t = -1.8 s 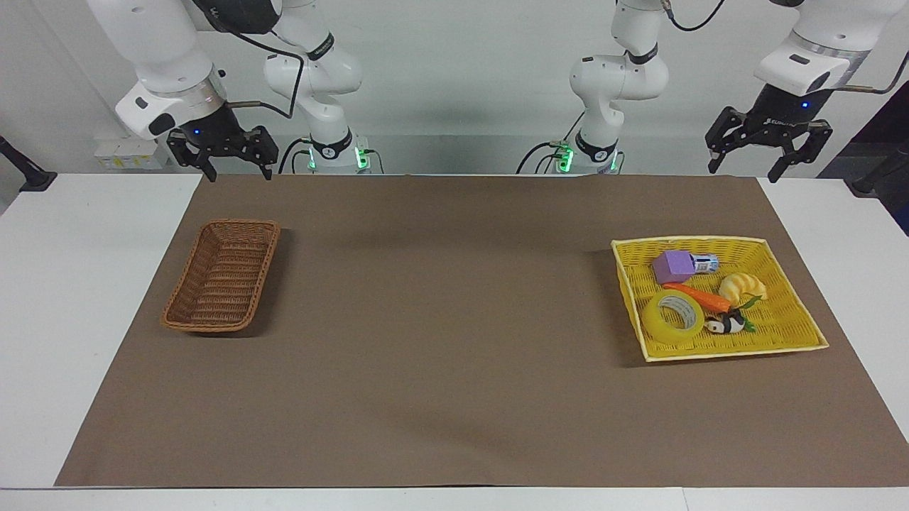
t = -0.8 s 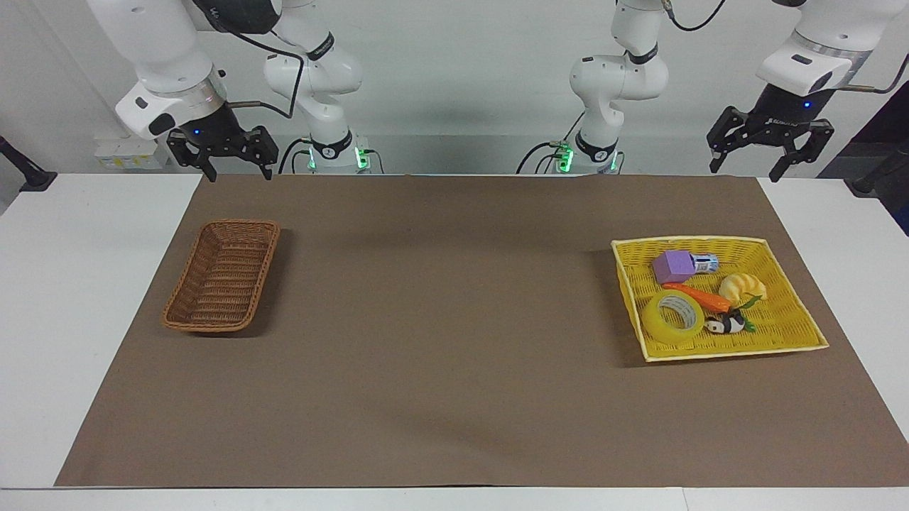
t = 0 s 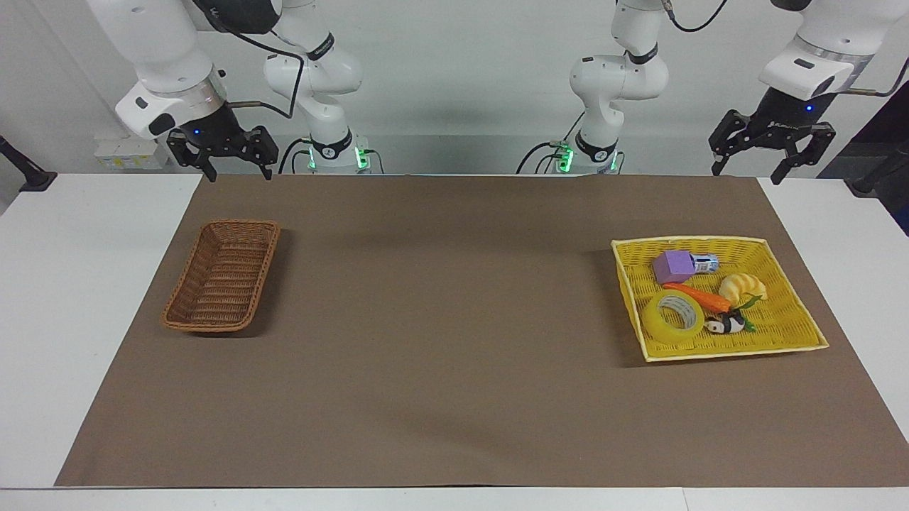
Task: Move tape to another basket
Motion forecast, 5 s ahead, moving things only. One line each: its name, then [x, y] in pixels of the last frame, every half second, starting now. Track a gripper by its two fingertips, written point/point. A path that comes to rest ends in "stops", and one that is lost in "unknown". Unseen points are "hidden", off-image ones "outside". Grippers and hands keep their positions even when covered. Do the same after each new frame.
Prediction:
yellow tape roll: [673, 317] [673, 317] [673, 317] [673, 317] [673, 317] [669, 317] [670, 318] [625, 310] [564, 299] [513, 288] [481, 278]
robot's left gripper: [719, 174]/[774, 181] [713, 218]/[766, 224] [694, 254]/[742, 259] [682, 296]/[726, 300] [680, 313]/[718, 315] [684, 318]/[695, 319] [688, 320]/[697, 321] [653, 313]/[662, 315] [580, 304]/[589, 305] [522, 289]/[531, 290] [499, 281]/[508, 282]
robot's right gripper: [216, 177]/[267, 176] [216, 177]/[268, 176] [228, 181]/[278, 178] [253, 196]/[299, 192] [294, 235]/[335, 228] [328, 244]/[365, 235] [359, 240]/[392, 226] [389, 241]/[422, 223] [413, 250]/[446, 232] [444, 261]/[476, 243] [437, 281]/[467, 265]

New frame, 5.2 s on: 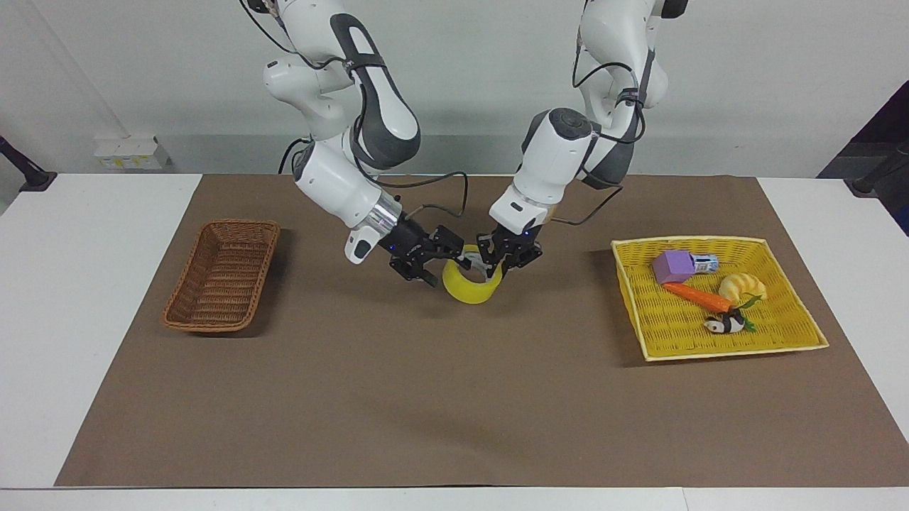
yellow tape roll: [472, 274] [466, 275] [465, 275] [467, 278] [467, 280] [449, 280] [408, 273] [355, 257] [302, 249] [251, 251] [227, 254]
robot's left gripper: [489, 277]/[498, 278] [484, 278]/[492, 279] [483, 278]/[492, 280] [484, 280]/[501, 282] [535, 262]/[575, 266] [634, 267]/[682, 274] [704, 219]/[760, 226] [714, 192]/[772, 198] stops
robot's right gripper: [437, 284]/[468, 268] [446, 291]/[468, 281] [455, 293]/[465, 289] [458, 292]/[462, 291] [457, 291]/[457, 291] [438, 292]/[439, 292] [399, 282]/[400, 282] [344, 265]/[345, 266] [280, 249]/[281, 249] [221, 250]/[222, 250] [212, 253]/[216, 254]

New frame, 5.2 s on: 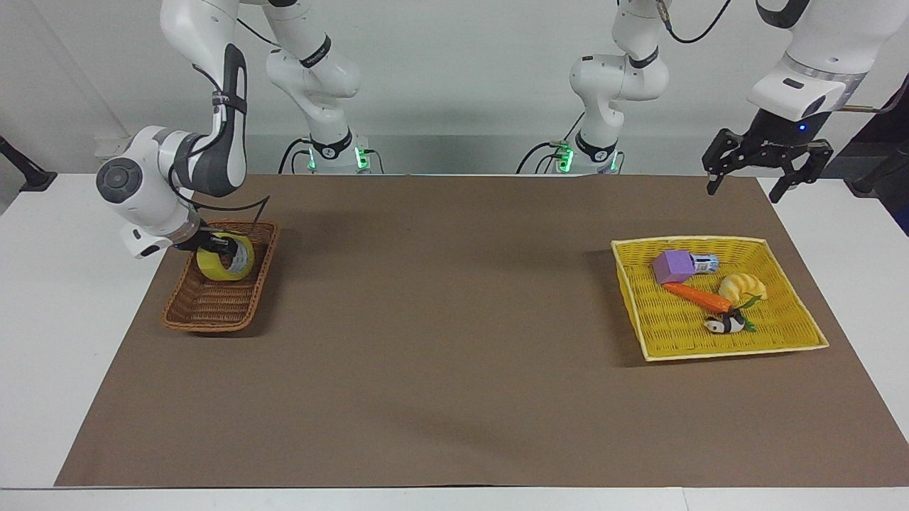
robot's right gripper: [210, 254]/[222, 255] [189, 246]/[228, 251] [182, 246]/[225, 250] [191, 254]/[237, 261] [221, 262]/[265, 270] [230, 263]/[274, 270] [215, 220]/[264, 224] [207, 190]/[257, 193] [197, 206]/[249, 209] stops

